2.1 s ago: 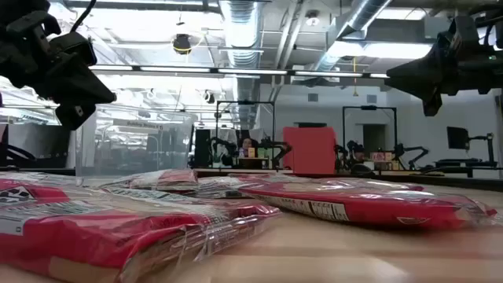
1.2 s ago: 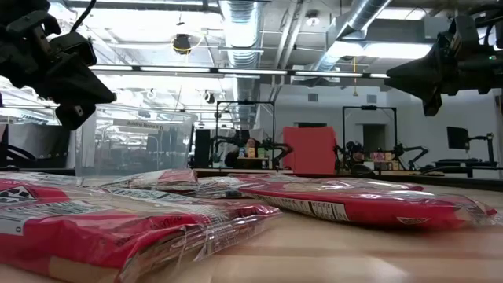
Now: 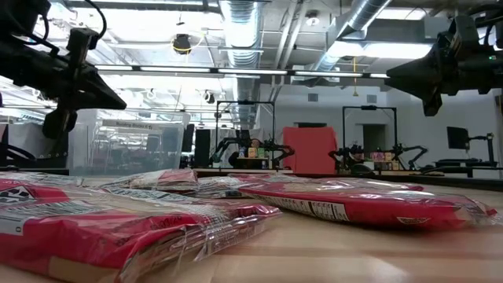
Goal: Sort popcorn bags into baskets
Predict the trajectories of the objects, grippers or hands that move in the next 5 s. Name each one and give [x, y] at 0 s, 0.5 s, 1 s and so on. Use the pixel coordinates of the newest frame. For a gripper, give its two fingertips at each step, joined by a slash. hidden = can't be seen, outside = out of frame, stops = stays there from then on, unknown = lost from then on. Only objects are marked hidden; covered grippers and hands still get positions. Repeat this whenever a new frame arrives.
red popcorn bag: [28, 183] [28, 183] [28, 183] [28, 183] [28, 183] [28, 183] [28, 183] [39, 174] [66, 150] [94, 127] [72, 167]
red popcorn bag: [110, 226] [110, 226] [110, 226] [110, 226] [110, 226] [110, 226] [110, 226] [116, 227] [131, 227] [146, 228] [149, 228]
red popcorn bag: [153, 181] [153, 181] [153, 181] [153, 181] [153, 181] [153, 181] [153, 181] [162, 180] [184, 179] [206, 178] [211, 178]
red popcorn bag: [220, 187] [220, 187] [220, 187] [220, 187] [220, 187] [220, 187] [220, 187] [222, 187] [226, 187] [231, 186] [232, 186]
robot's left gripper: [128, 103]/[128, 103] [134, 95]/[134, 95] outside outside outside outside outside [9, 187]/[48, 168] [75, 189]/[76, 188] [96, 96]/[96, 96] [116, 44]/[116, 44]
robot's right gripper: [387, 77]/[386, 86] [387, 77]/[386, 86] [387, 60]/[385, 73] outside/[392, 6] [332, 42]/[335, 65] [292, 101]/[301, 118] [277, 92]/[288, 110] stops

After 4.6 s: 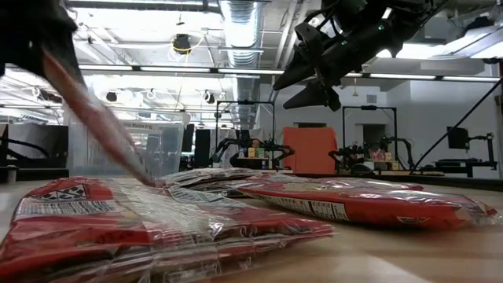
red popcorn bag: [99, 122] [66, 178] [59, 189] [59, 191] [67, 194] [81, 195] [90, 167] [97, 119] [106, 74] [127, 46] [134, 52]
red popcorn bag: [149, 228] [149, 228] [149, 228] [204, 232] [246, 236] [257, 238] [261, 239] stops
red popcorn bag: [365, 205] [365, 205] [365, 205] [365, 205] [369, 204] [375, 203] stops
robot's left gripper: [98, 77]/[98, 77] [115, 51]/[116, 50] [19, 147]/[59, 132] [27, 201]/[84, 171] [29, 156]/[77, 130] [53, 200]/[101, 169] [92, 204]/[99, 198] [120, 131]/[121, 131] [129, 46]/[129, 46] [140, 10]/[140, 10] [129, 29]/[129, 29]

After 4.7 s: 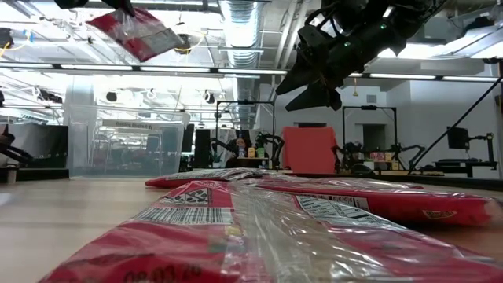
red popcorn bag: [135, 35] [133, 63] [132, 92] [130, 119] [132, 135] [131, 165] [130, 172] stops
robot's left gripper: [136, 17]/[136, 17] [127, 40]/[127, 40] [137, 82]/[137, 82] [141, 106]/[141, 106] [145, 122]/[145, 122] [146, 127]/[146, 126] [151, 113]/[154, 108] [195, 26]/[194, 7] [170, 97]/[196, 74] [168, 154]/[206, 122] [194, 185]/[226, 155]
robot's right gripper: [277, 92]/[287, 108] [277, 92]/[287, 108] [278, 94]/[289, 110] [281, 97]/[291, 113] [281, 97]/[291, 113] [281, 97]/[291, 113] [287, 107]/[299, 121] [299, 121]/[311, 133] stops

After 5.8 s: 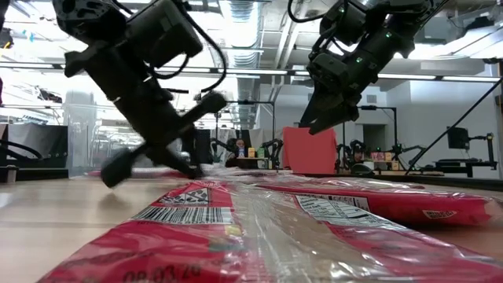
red popcorn bag: [217, 175] [216, 161] [217, 161] [217, 156] [217, 142] [216, 128] [204, 110] [173, 83] [149, 83] [138, 118] [138, 133]
robot's left gripper: [203, 173]/[204, 173] [213, 143]/[213, 143] [215, 143]/[215, 143] [216, 143]/[216, 143] [216, 137]/[216, 137] [214, 127]/[214, 127] [196, 70]/[196, 70] [173, 36]/[173, 36] [155, 75]/[155, 75] [153, 107]/[153, 107] [150, 116]/[150, 116]
robot's right gripper: [302, 122]/[311, 132] [282, 113]/[285, 128] [263, 150]/[263, 151] [252, 171]/[252, 172] [259, 187]/[259, 187] [265, 192]/[265, 192] stops

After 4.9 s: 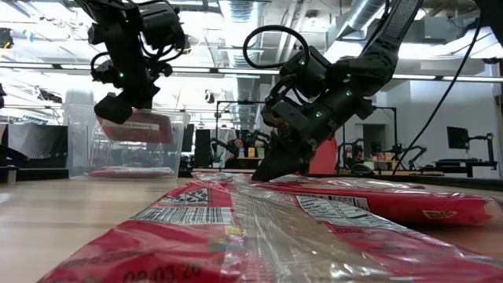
red popcorn bag: [135, 127] [144, 154] [135, 167] stops
red popcorn bag: [235, 180] [235, 180] [237, 180] [244, 181] [244, 181] [244, 181] [244, 181] [251, 181] [245, 167] [230, 166] [218, 182]
robot's left gripper: [150, 115]/[150, 115] [148, 117]/[155, 111] [172, 100]/[181, 93] [191, 90]/[200, 80] [201, 163]/[230, 140] [212, 188]/[241, 162] [216, 182]/[233, 166] [229, 184]/[229, 184] [243, 127]/[243, 127] [230, 75]/[230, 75] [165, 136]/[181, 127]
robot's right gripper: [263, 188]/[264, 189] [263, 188]/[263, 189] [263, 189]/[264, 189] [272, 147]/[273, 148] [276, 176]/[276, 177] [272, 176]/[273, 176] [260, 180]/[261, 180] [269, 134]/[269, 135] [286, 135]/[286, 136] [290, 132]/[290, 133] [273, 128]/[273, 129]

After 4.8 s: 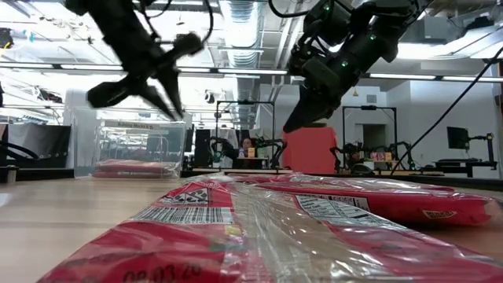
red popcorn bag: [218, 182] [218, 182] [219, 177] [220, 172] [229, 135] [218, 68] [175, 75] [161, 79] [145, 94] [136, 123] [135, 144]
robot's left gripper: [185, 114]/[188, 111] [157, 170]/[191, 150] [199, 195]/[228, 169] [214, 184]/[227, 171] [247, 120]/[248, 119] [214, 52]/[214, 52] [166, 64]/[166, 64] [162, 81]/[162, 81] [139, 95]/[139, 95] [128, 124]/[128, 124] [125, 141]/[125, 141]
robot's right gripper: [285, 128]/[286, 129] [261, 157]/[261, 157] [247, 188]/[247, 188] [259, 183]/[260, 184] [272, 117]/[273, 118] [293, 83]/[294, 84] [290, 96]/[290, 97] stops

